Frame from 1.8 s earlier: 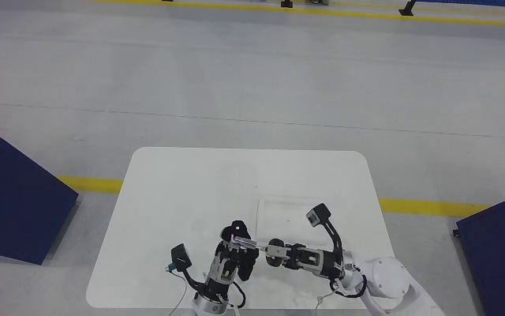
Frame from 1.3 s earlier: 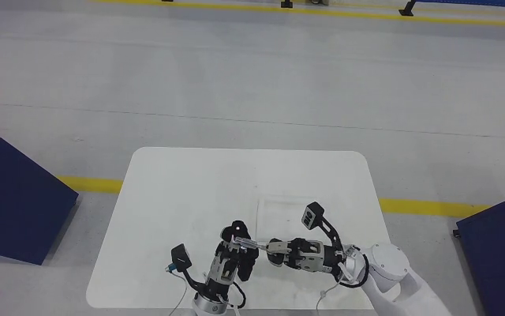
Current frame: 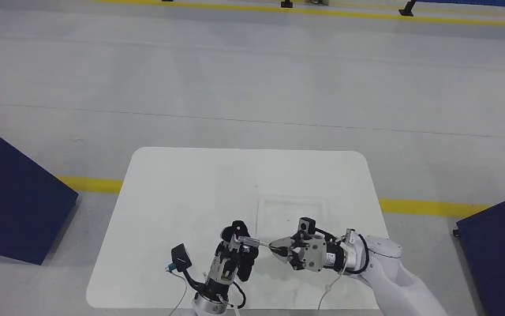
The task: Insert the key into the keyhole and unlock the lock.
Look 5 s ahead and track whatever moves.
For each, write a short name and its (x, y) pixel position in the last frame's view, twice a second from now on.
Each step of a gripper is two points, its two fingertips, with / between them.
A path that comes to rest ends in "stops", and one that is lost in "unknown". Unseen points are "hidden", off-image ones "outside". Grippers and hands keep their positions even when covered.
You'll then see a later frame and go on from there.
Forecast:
robot's right gripper: (269, 242)/(269, 243) (270, 244)/(270, 245) (270, 243)/(270, 243) (270, 241)/(270, 241) (267, 240)/(267, 241) (270, 240)/(270, 241) (270, 239)/(270, 239) (272, 237)/(272, 237) (273, 234)/(273, 234) stops

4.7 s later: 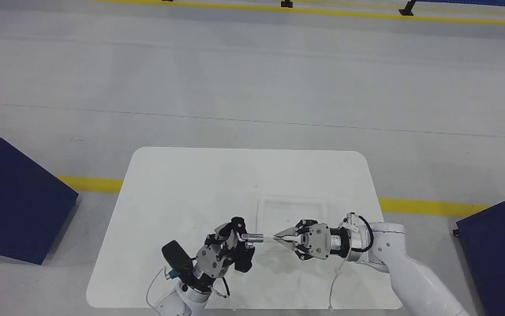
small silver key: (271, 238) (271, 238) (270, 238) (269, 237) (269, 238) (271, 239) (272, 240) (273, 241) (256, 230) (253, 231) (251, 230)
robot's right gripper: (273, 233)/(273, 233) (272, 233)/(272, 233) (273, 233)/(273, 234) (272, 233)/(272, 234) (273, 231)/(272, 232) (274, 234)/(274, 235) (275, 236)/(275, 237) (276, 239)/(276, 239) (278, 218)/(277, 247) (332, 197)/(314, 232) (344, 202)/(326, 222)

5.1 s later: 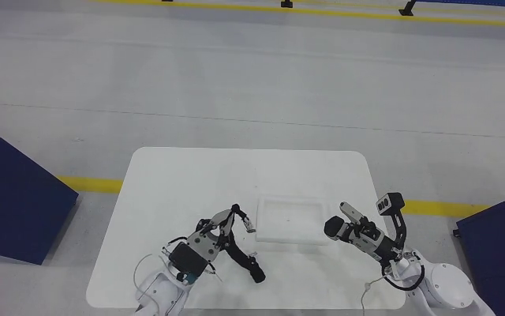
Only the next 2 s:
black chain lock with silver cylinder: (232, 242) (211, 213) (215, 213) (214, 221) (214, 225)
small silver key: (251, 229) (226, 191) (232, 199) (238, 211) (244, 218)
robot's left gripper: (234, 209)/(235, 210) (211, 172)/(212, 172) (222, 179)/(223, 179) (222, 199)/(222, 199) (211, 204)/(228, 221)

